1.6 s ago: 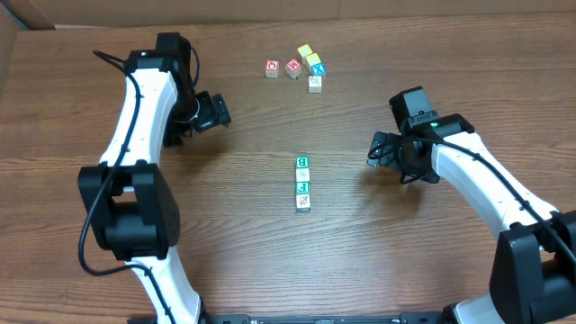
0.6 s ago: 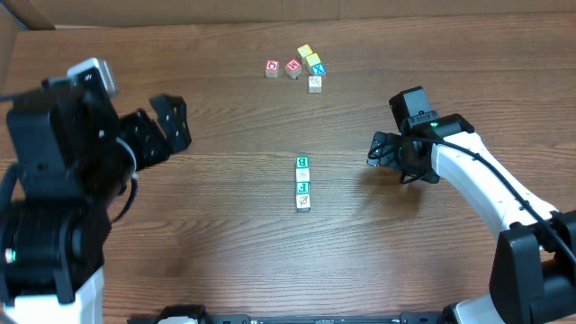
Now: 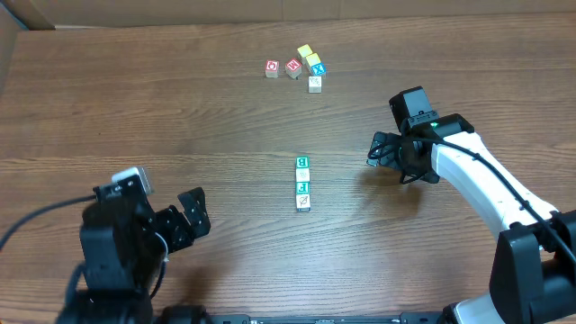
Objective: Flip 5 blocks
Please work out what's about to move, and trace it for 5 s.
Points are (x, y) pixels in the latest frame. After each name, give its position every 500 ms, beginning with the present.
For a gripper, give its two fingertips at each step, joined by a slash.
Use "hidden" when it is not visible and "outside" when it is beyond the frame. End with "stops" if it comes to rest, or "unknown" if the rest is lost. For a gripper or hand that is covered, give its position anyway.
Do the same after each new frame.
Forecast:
robot's left gripper: (148, 212)/(196, 193) (129, 166)/(180, 164) (137, 176)/(187, 180) (160, 181)/(203, 178) (170, 193)/(214, 189) stops

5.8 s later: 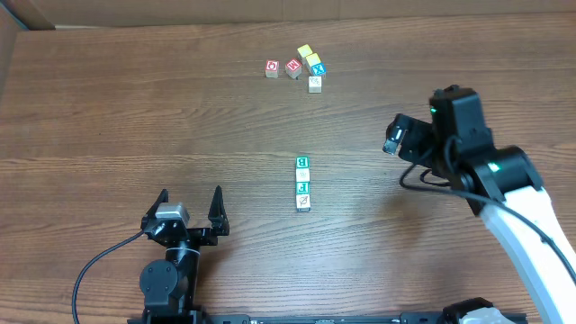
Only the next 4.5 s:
robot's right gripper: (389, 131)/(434, 145) (411, 126)/(458, 140) (471, 166)/(517, 174) (475, 182)/(514, 183) (490, 203)/(546, 182) (450, 177)/(497, 168) (419, 186)/(467, 178) (418, 188)/(469, 176) stops

